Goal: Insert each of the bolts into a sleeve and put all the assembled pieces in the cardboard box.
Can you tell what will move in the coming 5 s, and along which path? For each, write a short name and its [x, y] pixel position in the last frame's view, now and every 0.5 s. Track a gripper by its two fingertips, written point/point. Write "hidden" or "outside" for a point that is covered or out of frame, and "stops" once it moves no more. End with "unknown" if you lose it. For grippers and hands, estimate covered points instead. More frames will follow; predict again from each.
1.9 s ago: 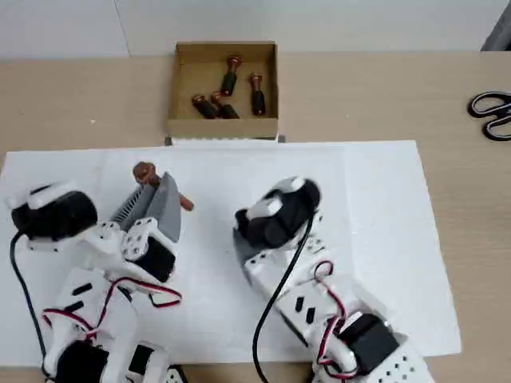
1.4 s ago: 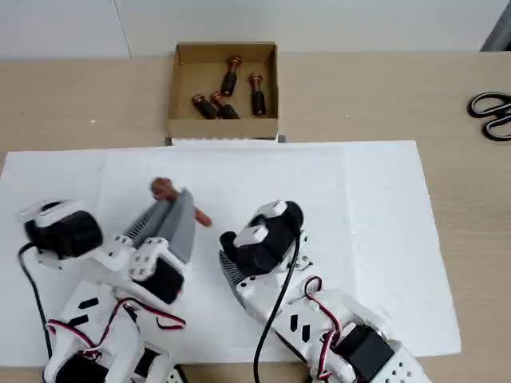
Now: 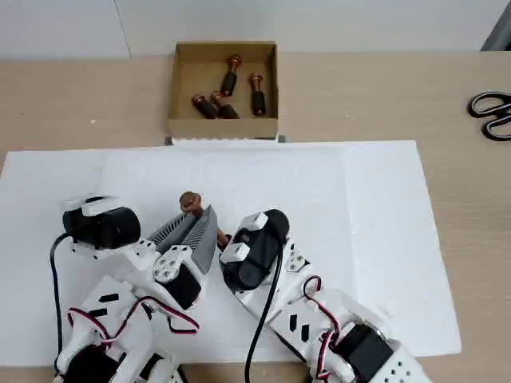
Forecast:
copper bolt: [207, 222] [223, 245] [228, 249] [232, 253] [240, 247] [262, 230] [283, 213] [293, 194] [294, 158] hidden hidden
left gripper: [196, 211]/[210, 206] [216, 236]/[230, 234] [210, 234]/[232, 241] [194, 225]/[231, 242] [167, 218]/[195, 225] [138, 216]/[146, 216] [146, 219]/[155, 219] [148, 219]/[157, 219] [143, 218]/[151, 219] stops
right gripper: [223, 256]/[241, 243] [226, 261]/[244, 248] [226, 263]/[244, 250] [227, 263]/[244, 251] [234, 257]/[252, 245] [255, 241]/[273, 230] [273, 221]/[293, 212] [280, 196]/[302, 191] [275, 136]/[295, 130] [256, 94]/[275, 88] [245, 85]/[264, 78]

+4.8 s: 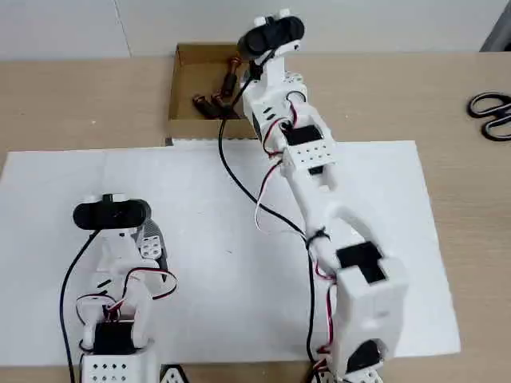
right gripper: [247, 82]/[265, 76] [243, 88]/[263, 82] [240, 94]/[260, 89] [245, 97]/[267, 92] [263, 95]/[289, 90] [281, 92]/[311, 88] [298, 115]/[330, 112] [315, 155]/[348, 153] [331, 195]/[365, 193] [339, 224]/[362, 223] [335, 229]/[349, 228]

